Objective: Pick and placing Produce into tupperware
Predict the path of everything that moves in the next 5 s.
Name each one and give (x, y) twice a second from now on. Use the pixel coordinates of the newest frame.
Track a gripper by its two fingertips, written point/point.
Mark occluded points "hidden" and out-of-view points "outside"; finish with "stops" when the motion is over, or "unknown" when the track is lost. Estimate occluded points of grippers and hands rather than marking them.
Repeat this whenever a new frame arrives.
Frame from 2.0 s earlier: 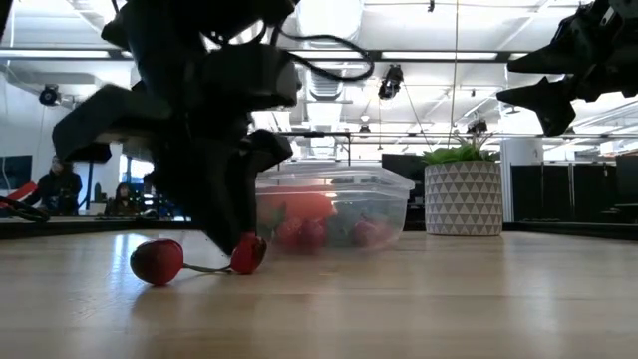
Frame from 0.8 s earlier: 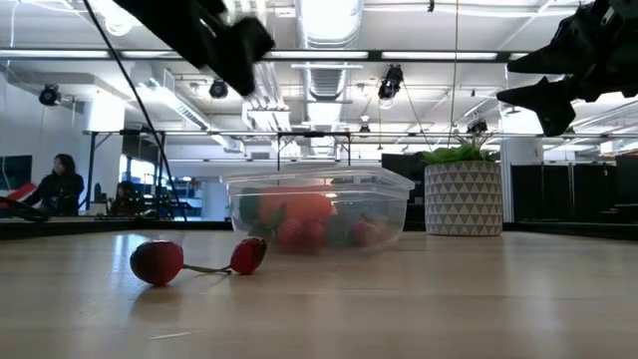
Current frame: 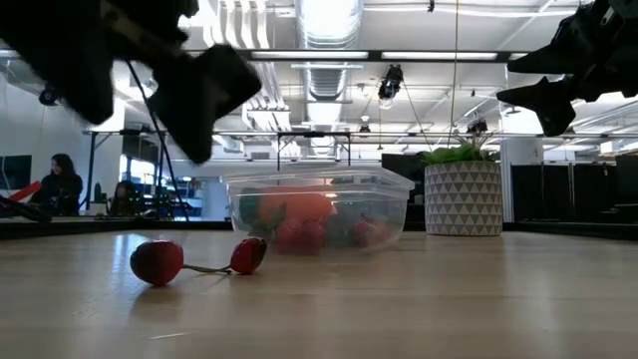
round red strawberry: (157, 262) (157, 262) (163, 261) (155, 262) (204, 181) (287, 154) (328, 178) (356, 209) (373, 228) stops
dark red strawberry with stem: (247, 256) (247, 256) (250, 256) (222, 259) (195, 257) (117, 255) (95, 255) (90, 255) (88, 255) (94, 255) (110, 245)
robot's left gripper: (199, 157)/(111, 121) (185, 246)/(116, 246) (187, 249)/(158, 251) (179, 260)/(149, 263) (202, 195)/(184, 198) (308, 144)/(303, 146) (309, 173)/(304, 175) (236, 108)/(208, 82) (113, 170)/outside (113, 244)/(27, 257) (111, 266)/(70, 276)

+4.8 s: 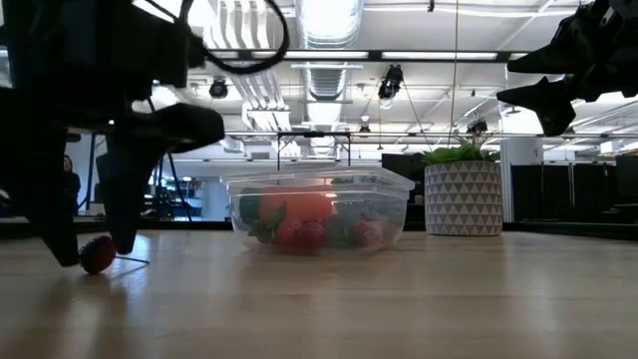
dark red strawberry with stem: (98, 255) (128, 230) (158, 205) (284, 109) (311, 152) (309, 179) hidden hidden hidden hidden hidden
robot's left gripper: (118, 253)/(73, 263) (122, 263)/(84, 272) (160, 210)/(152, 212) (296, 111)/(295, 112) (311, 156)/(310, 157) (313, 185)/(311, 187) (293, 107)/(291, 86) outside outside (167, 78)/(149, 41) (157, 108)/(148, 74)

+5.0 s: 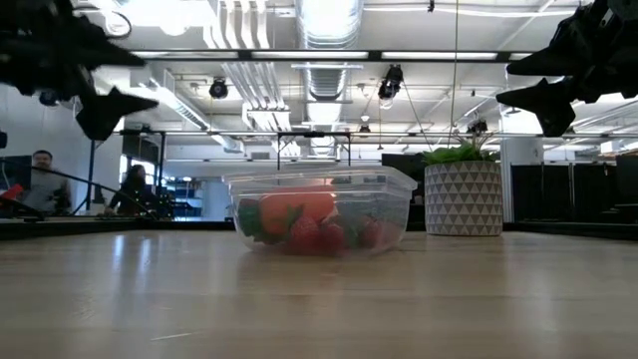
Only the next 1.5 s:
robot's left gripper: (157, 108)/(148, 74) (155, 150)/(154, 127) (154, 162)/(154, 141) (153, 169)/(154, 150)

